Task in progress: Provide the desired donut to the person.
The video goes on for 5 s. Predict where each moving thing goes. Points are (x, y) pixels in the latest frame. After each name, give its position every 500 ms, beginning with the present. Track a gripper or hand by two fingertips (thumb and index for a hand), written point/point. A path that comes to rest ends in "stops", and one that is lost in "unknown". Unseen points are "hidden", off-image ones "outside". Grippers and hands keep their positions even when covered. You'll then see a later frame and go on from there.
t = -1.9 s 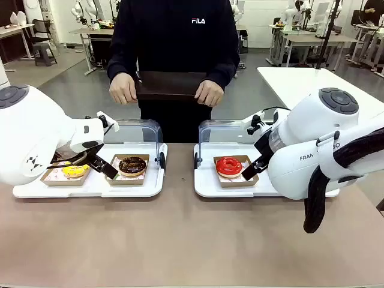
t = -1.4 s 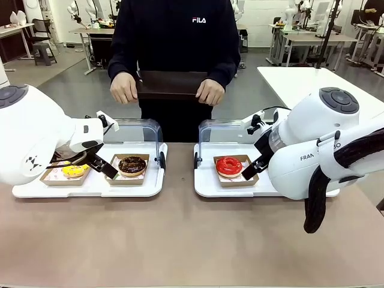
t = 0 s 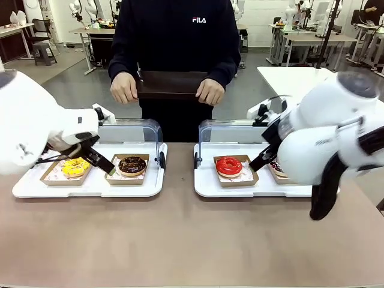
dark brown serving tray: (169, 85) (170, 86) (170, 86) (170, 86) (170, 86) (170, 86) (170, 86) (169, 86) (168, 86) (178, 86) (186, 85)
hand on the left: (136, 97)/(131, 101) (136, 98)/(132, 101) (137, 98)/(133, 102) (136, 98)/(132, 102) (136, 97)/(131, 101) (136, 97)/(131, 101) (136, 97)/(131, 101) (135, 96)/(130, 101) (134, 95)/(129, 100) (141, 90)/(138, 97) (147, 87)/(146, 98)
hand on the right: (196, 96)/(200, 101) (197, 97)/(201, 102) (197, 97)/(201, 102) (197, 97)/(201, 102) (197, 96)/(201, 101) (197, 96)/(201, 101) (198, 95)/(202, 101) (199, 94)/(201, 100) (201, 92)/(199, 98) (215, 91)/(212, 101) (227, 84)/(222, 99)
robot's left gripper: (112, 172)/(93, 159) (68, 153)/(58, 139) (13, 140)/(9, 123) outside outside outside stops
robot's right gripper: (272, 153)/(252, 168) (320, 131)/(309, 148) (347, 129)/(339, 147) (351, 128)/(344, 145) (351, 122)/(345, 141) (350, 118)/(345, 138) stops

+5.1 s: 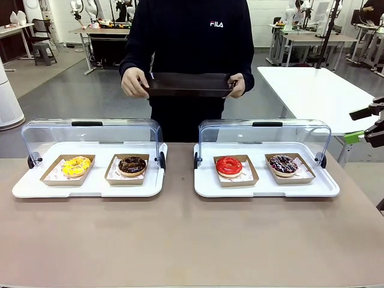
dark brown serving tray: (187, 85) (185, 85) (186, 84) (182, 85) stops
hand on the left: (148, 87)/(147, 98) (132, 103)/(124, 114) (133, 104)/(124, 119) (131, 105)/(124, 119) (130, 105)/(124, 119) (131, 105)/(124, 119) (132, 104)/(124, 119) (131, 104)/(124, 119) stops
hand on the right: (229, 83)/(224, 98) (228, 83)/(225, 98) (229, 83)/(226, 97) (224, 83)/(223, 97) (220, 82)/(219, 96) (222, 79)/(222, 93) (225, 80)/(225, 95) (224, 82)/(225, 96) stops
robot's left gripper: outside outside outside outside outside (41, 166)/(42, 145) (74, 187)/(79, 165) (74, 185)/(80, 164) (88, 189)/(98, 167) (101, 183)/(110, 161) (103, 184)/(110, 162)

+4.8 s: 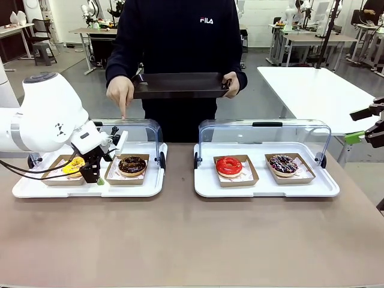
chocolate donut in cardboard box: (128, 169) (128, 169) (128, 169) (131, 166) (133, 164) (129, 169) (124, 166) (113, 136) (106, 127) stops
dark brown serving tray: (179, 85) (179, 85) (179, 85) (178, 85) (178, 85) (177, 84) (175, 84) (174, 85) (173, 86) (173, 88) (176, 98)
hand on the left: (128, 105)/(124, 119) (129, 105)/(124, 119) (128, 105)/(124, 119) (128, 105)/(124, 119) (127, 105)/(124, 119) (127, 94)/(128, 105) (126, 86)/(131, 92) (128, 81)/(128, 88) (135, 79)/(128, 88) (133, 81)/(128, 90) (127, 89)/(125, 100)
hand on the right: (223, 82)/(223, 96) (223, 82)/(223, 96) (221, 82)/(222, 96) (221, 82)/(221, 95) (220, 82)/(221, 95) (221, 81)/(221, 95) (221, 81)/(222, 95) (221, 85)/(224, 94) (218, 83)/(225, 91) (219, 81)/(227, 91) (229, 94)/(234, 105)
robot's left gripper: (102, 183)/(110, 162) (105, 185)/(112, 164) (112, 179)/(113, 176) (112, 182)/(115, 175) (116, 178)/(116, 178) (116, 181)/(116, 181) (102, 185)/(102, 184) (87, 152)/(87, 151) (79, 150)/(79, 150) (79, 147)/(79, 146) (78, 147)/(78, 146)

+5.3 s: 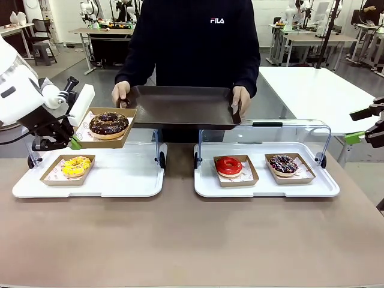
chocolate donut in cardboard box: (106, 128) (106, 128) (107, 117) (125, 88) (139, 83) (144, 99) (150, 105) (151, 105) (151, 104) (151, 103) (150, 96)
dark brown serving tray: (178, 107) (177, 108) (177, 109) (176, 109) (176, 109) (176, 109) (176, 109) (176, 109) (176, 108) (176, 106) (173, 99)
hand on the right: (235, 104)/(241, 117) (234, 105)/(241, 118) (234, 104)/(241, 118) (233, 103)/(241, 118) (233, 103)/(241, 117) (232, 102)/(241, 117) (232, 102)/(241, 117) (231, 102)/(241, 117) (231, 101)/(240, 116) (232, 101)/(239, 115) (225, 95)/(230, 107)
robot's left gripper: (78, 147)/(78, 146) (78, 147)/(78, 146) (79, 145)/(79, 145) (111, 97)/(111, 96) (127, 94)/(127, 94) (129, 108)/(129, 108) (133, 117)/(136, 110) (133, 111)/(137, 104) (129, 111)/(135, 97) stops

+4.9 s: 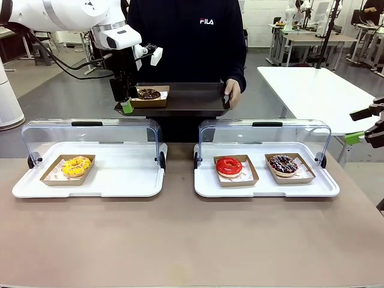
chocolate donut in cardboard box: (149, 96) (153, 95) (153, 94) (152, 92) (151, 91) (151, 91) (151, 92) (151, 92) (152, 92) (154, 93) (157, 93)
hand on the left: (122, 92)/(122, 102) (129, 92)/(127, 100) (131, 91)/(127, 99) (130, 91)/(122, 96) (129, 91)/(120, 95) (128, 92)/(119, 96) (129, 92)/(119, 97) (129, 93)/(120, 97) (130, 93)/(121, 97) (129, 93)/(121, 99) (114, 96)/(104, 109)
hand on the right: (226, 94)/(231, 107) (221, 99)/(227, 106) (220, 100)/(225, 105) (220, 97)/(224, 103) (220, 96)/(224, 102) (220, 96)/(224, 102) (220, 96)/(223, 103) (221, 96)/(222, 105) (222, 96)/(224, 105) (224, 96)/(228, 104) (227, 96)/(231, 104)
robot's left gripper: (129, 112)/(136, 99) (130, 112)/(136, 99) (130, 112)/(136, 99) (130, 112)/(136, 99) (127, 111)/(134, 98) (71, 108)/(79, 92) (47, 135)/(48, 114) (27, 143)/(26, 122) (22, 132)/(19, 112) stops

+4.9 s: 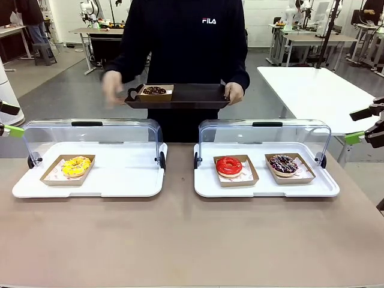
hand on the left: (122, 93)/(114, 106) (85, 106)/(65, 118) stops
robot's left gripper: (22, 133)/(19, 112) (22, 133)/(19, 112) (22, 133)/(19, 112) (22, 133)/(19, 112) (14, 168)/(14, 147) (6, 192)/(19, 172) (18, 188)/(31, 170) (34, 187)/(46, 170) (44, 185)/(52, 171) (46, 186)/(52, 177) (48, 186)/(50, 182)

